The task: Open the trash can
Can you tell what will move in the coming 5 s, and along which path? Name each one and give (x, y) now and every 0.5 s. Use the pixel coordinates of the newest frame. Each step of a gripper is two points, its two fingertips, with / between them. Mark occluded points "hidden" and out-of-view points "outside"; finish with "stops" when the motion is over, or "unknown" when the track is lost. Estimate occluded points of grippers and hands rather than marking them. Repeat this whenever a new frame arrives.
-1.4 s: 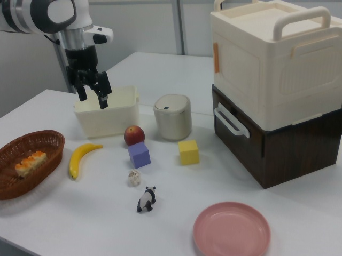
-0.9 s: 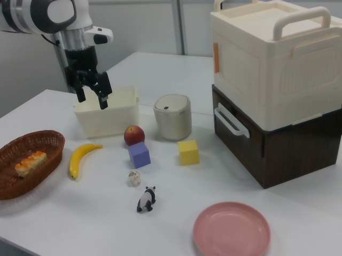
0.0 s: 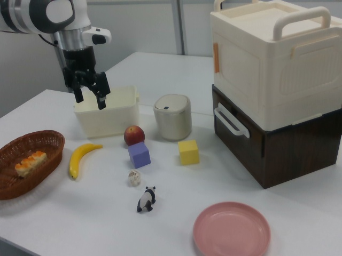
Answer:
gripper: (102, 108)/(81, 103) (103, 111)/(83, 105) (103, 113)/(83, 107) (103, 110)/(93, 107) (102, 106)/(101, 106) (123, 95)/(121, 94) (142, 94)/(140, 94) (157, 92)/(156, 92) (163, 98)/(162, 97) (168, 102)/(166, 102) (170, 104)/(168, 104)

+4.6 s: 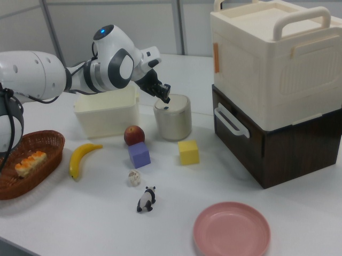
small white trash can: (173, 117) (173, 117) (173, 117) (173, 117) (174, 115) (174, 110) stops
gripper: (169, 102)/(167, 101) (170, 106)/(169, 106) (171, 107)/(169, 107) (171, 107)/(169, 107) (171, 107)/(169, 107) (172, 98)/(171, 98) (157, 87)/(155, 86) (118, 102)/(116, 101) (112, 97)/(100, 94) (108, 99)/(89, 95) (107, 101)/(88, 94)

